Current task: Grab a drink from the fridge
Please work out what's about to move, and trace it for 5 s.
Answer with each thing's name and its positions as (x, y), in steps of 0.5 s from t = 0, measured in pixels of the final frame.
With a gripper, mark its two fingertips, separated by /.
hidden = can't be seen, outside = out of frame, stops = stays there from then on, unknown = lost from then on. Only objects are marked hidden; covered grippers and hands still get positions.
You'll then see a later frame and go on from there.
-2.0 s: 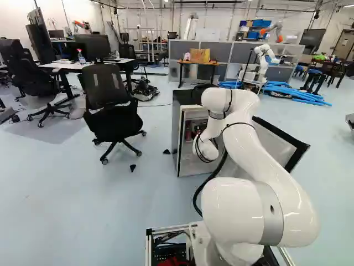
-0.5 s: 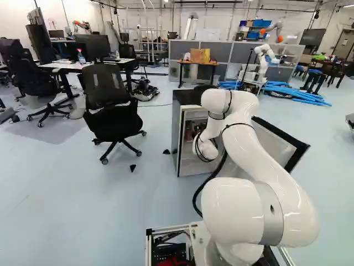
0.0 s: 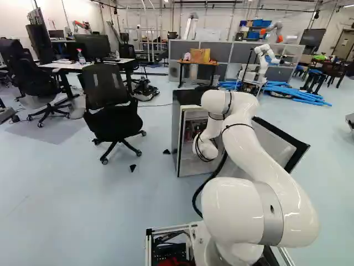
robot's right gripper: (193, 133)/(203, 133) (194, 133)/(203, 133) (194, 132)/(203, 132) (193, 132)/(202, 132) (195, 132)/(200, 131) (196, 131)/(201, 131) (197, 129)/(202, 129) (199, 129)/(204, 129) (200, 129)/(206, 129) (202, 129)/(208, 129) (204, 128)/(211, 129)

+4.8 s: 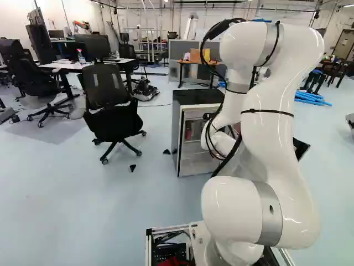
red soda can: hidden hidden hidden (210, 119) (210, 116) (210, 113) (209, 108) hidden hidden hidden hidden
robot's right gripper: (203, 129)/(210, 129) (205, 127)/(212, 128) (206, 123)/(213, 123) (207, 118)/(214, 118) (207, 114)/(215, 114) (207, 110)/(214, 110) (206, 107)/(213, 107) (206, 103)/(213, 102) (206, 98)/(213, 98) (204, 95)/(211, 94) (203, 94)/(210, 93)

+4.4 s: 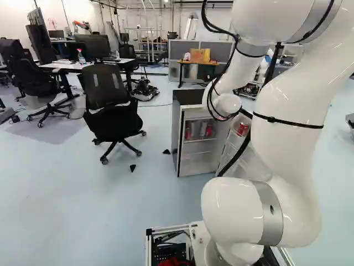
robot's right gripper: (205, 95)/(211, 95) (203, 93)/(210, 93) (202, 93)/(208, 93) (200, 92)/(207, 92) (200, 92)/(206, 92) (198, 92)/(209, 92) (195, 94)/(213, 93) (199, 96)/(217, 96) (205, 99)/(224, 98) (213, 101)/(234, 102) (222, 105)/(245, 106)

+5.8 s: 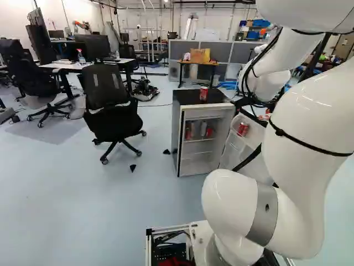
robot's right gripper: (238, 110)/(263, 112) (246, 113)/(273, 117) (254, 113)/(280, 122) (260, 113)/(285, 125) (265, 114)/(288, 129) (270, 116)/(292, 131) (274, 117)/(296, 132) (274, 118)/(295, 133) (271, 123)/(290, 138) (268, 125)/(288, 140) (266, 126)/(285, 141)

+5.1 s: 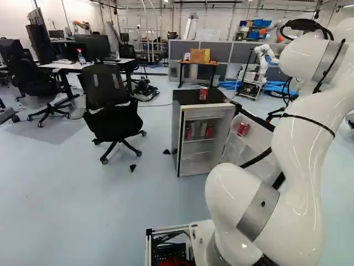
black mini fridge door: (256, 155) (254, 156) (249, 157) (244, 158) (239, 159) (233, 159) (227, 159) (222, 158) (219, 158) (216, 157) (214, 156)
robot's right gripper: (265, 126)/(285, 141) (262, 126)/(282, 142) (259, 127)/(279, 143) (256, 129)/(276, 145) (252, 130)/(272, 146) (248, 132)/(268, 148) (243, 134)/(264, 150) (238, 136)/(261, 152) (234, 138)/(257, 153) (229, 138)/(253, 151) (224, 138)/(248, 149)

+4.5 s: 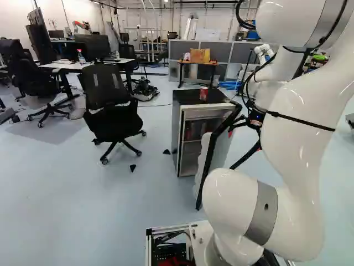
black mini fridge door: (216, 157) (214, 156) (212, 155) (211, 153) (210, 152) (210, 151) (209, 149) (209, 147) (209, 146) (208, 144) (208, 143)
robot's right gripper: (229, 138)/(253, 151) (224, 138)/(248, 149) (219, 137)/(243, 147) (214, 136)/(237, 143) (210, 134)/(233, 140) (205, 131)/(228, 134) (201, 128)/(222, 130) (197, 126)/(218, 127) (195, 123)/(215, 124) (194, 121)/(213, 122) (193, 119)/(213, 120)

